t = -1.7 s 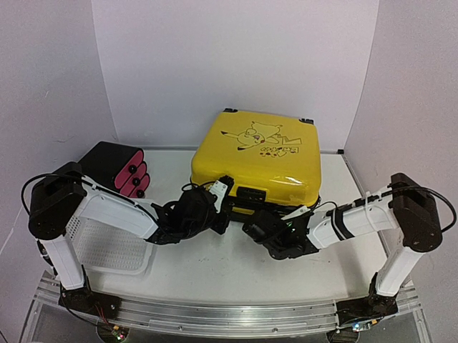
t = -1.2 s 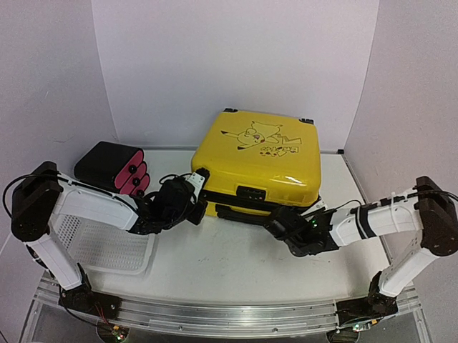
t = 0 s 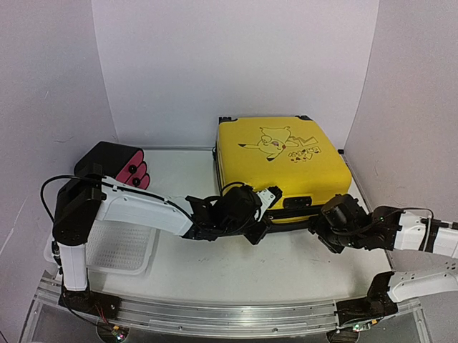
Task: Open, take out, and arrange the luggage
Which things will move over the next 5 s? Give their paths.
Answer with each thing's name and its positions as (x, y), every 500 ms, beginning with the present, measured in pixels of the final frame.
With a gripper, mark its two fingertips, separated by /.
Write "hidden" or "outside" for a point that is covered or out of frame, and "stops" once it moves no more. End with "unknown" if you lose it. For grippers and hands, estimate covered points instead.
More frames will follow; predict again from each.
yellow Pikachu suitcase: (280, 173) (280, 173) (280, 173) (280, 173) (280, 173) (282, 172) (287, 174) (287, 181) stops
robot's left gripper: (269, 223)/(269, 223) (269, 223)/(269, 223) (267, 224)/(268, 224) (259, 224)/(259, 224) (233, 218)/(233, 218) (221, 196)/(221, 196) (220, 184)/(221, 184) (245, 217)/(245, 217) (260, 224)/(261, 224) stops
robot's right gripper: (310, 224)/(322, 236) (304, 223)/(312, 234) (305, 218)/(311, 230) (306, 219)/(310, 228) (308, 222)/(309, 224) (344, 239)/(344, 239) (320, 226)/(343, 236) (319, 227)/(344, 241) (337, 209)/(361, 224) (345, 216)/(352, 227) (338, 215)/(343, 225)

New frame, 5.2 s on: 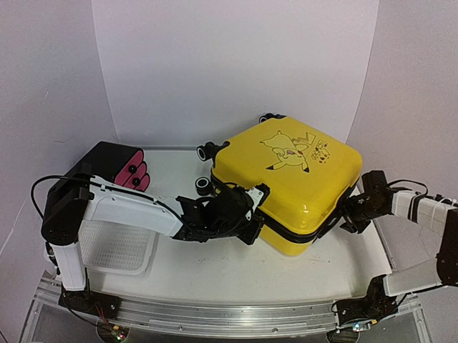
yellow Pikachu suitcase: (285, 180) (285, 179) (285, 179) (285, 178) (296, 183) (296, 183) (296, 183) (296, 183) (296, 183) (292, 184) (298, 183)
robot's left gripper: (261, 224)/(261, 224) (247, 220)/(248, 220) (203, 181)/(203, 181) (221, 201)/(221, 201) (241, 221)/(241, 222) (239, 225)/(239, 225) (240, 225)/(240, 225) (240, 225)/(240, 226) (237, 224)/(237, 224) (229, 218)/(229, 218) (230, 211)/(230, 211)
robot's right gripper: (335, 216)/(340, 226) (337, 221)/(338, 222) (334, 216)/(336, 217) (350, 200)/(361, 204) (347, 158)/(367, 158) (247, 191)/(260, 172) (211, 199)/(219, 174) (217, 195)/(221, 178) (216, 193)/(220, 179) (213, 190)/(218, 177) (221, 189)/(225, 178)

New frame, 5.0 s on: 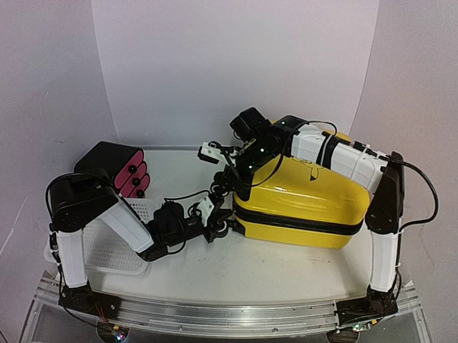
yellow Pikachu suitcase: (298, 183) (303, 182) (307, 184) (310, 188) (313, 193) (317, 194) (315, 197) (316, 202) stops
robot's left gripper: (230, 210)/(230, 211) (233, 209)/(233, 210) (241, 208)/(241, 208) (246, 194)/(246, 194) (238, 173)/(238, 173) (240, 172)/(240, 172) (235, 181)/(235, 181) (237, 196)/(237, 196) (235, 200)/(235, 200) (228, 193)/(228, 193) (220, 190)/(224, 192)
robot's right gripper: (221, 189)/(225, 178) (228, 194)/(231, 182) (240, 204)/(241, 192) (257, 222)/(256, 209) (274, 236)/(271, 222) (280, 238)/(276, 224) (297, 233)/(305, 209) (249, 190)/(257, 161) (235, 191)/(229, 164) (233, 184)/(229, 173) (232, 184)/(228, 174)

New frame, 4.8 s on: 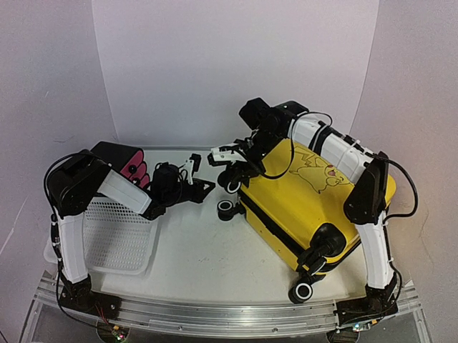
robot's left gripper: (214, 185)/(214, 185) (219, 194)/(230, 202) (236, 189)/(244, 199) (227, 194)/(237, 207) (231, 196)/(240, 207) (236, 192)/(246, 202) (240, 196)/(242, 199) stops
robot's right gripper: (233, 184)/(229, 173) (232, 184)/(229, 173) (232, 183)/(229, 174) (232, 183)/(229, 173) (232, 183)/(230, 174) (239, 197)/(237, 190) (237, 193)/(235, 179) (237, 186)/(234, 161) (232, 185)/(227, 171) (234, 184)/(229, 170) (239, 188)/(232, 175)

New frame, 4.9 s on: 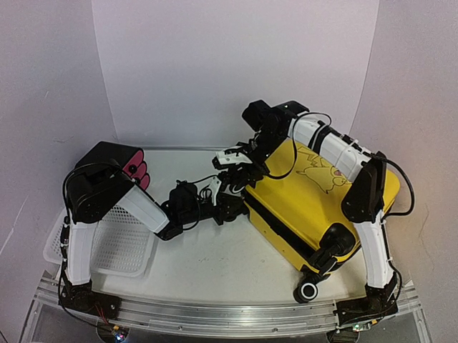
yellow Pikachu suitcase: (321, 202) (323, 202) (323, 203) (323, 203) (323, 204) (323, 204) (323, 204) (323, 204) (319, 199) (310, 191) (300, 181)
robot's left gripper: (239, 199)/(241, 200) (241, 195)/(242, 197) (244, 191)/(245, 191) (248, 180)/(249, 180) (214, 169)/(225, 169) (229, 162)/(246, 169) (313, 254)/(333, 289) (333, 251)/(354, 280) (328, 257)/(339, 270) (271, 222)/(281, 233) (236, 166)/(245, 170)
robot's right gripper: (238, 188)/(232, 174) (245, 190)/(238, 177) (249, 193)/(241, 179) (249, 195)/(241, 181) (245, 198)/(244, 175) (325, 167)/(350, 156) (360, 185)/(387, 190) (371, 177)/(395, 187) (372, 180)/(396, 190) (374, 185)/(400, 191) (387, 172)/(417, 175)

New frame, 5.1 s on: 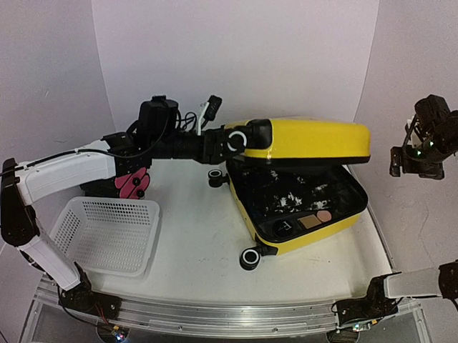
yellow Pikachu suitcase: (297, 179) (289, 162) (289, 161) (289, 159) (288, 158) (287, 157) (289, 156) (296, 152) (303, 148) (309, 145) (314, 143)
robot's left gripper: (233, 145)/(242, 146) (230, 101)/(239, 97) (230, 97)/(239, 92) (231, 94)/(239, 88) (228, 95)/(237, 89) (196, 108)/(216, 101) (201, 161)/(226, 157) (232, 198)/(254, 194) (250, 195)/(259, 194) (257, 183)/(262, 182) (262, 179)/(266, 177)
robot's right gripper: (390, 171)/(420, 174) (365, 162)/(387, 174) (340, 120)/(350, 130) (320, 103)/(327, 108) (322, 100)/(324, 102) (323, 101)/(325, 102) (323, 99)/(325, 100) (324, 98)/(326, 99) (339, 99)/(342, 100) (353, 99)/(355, 100) (356, 100)/(358, 101)

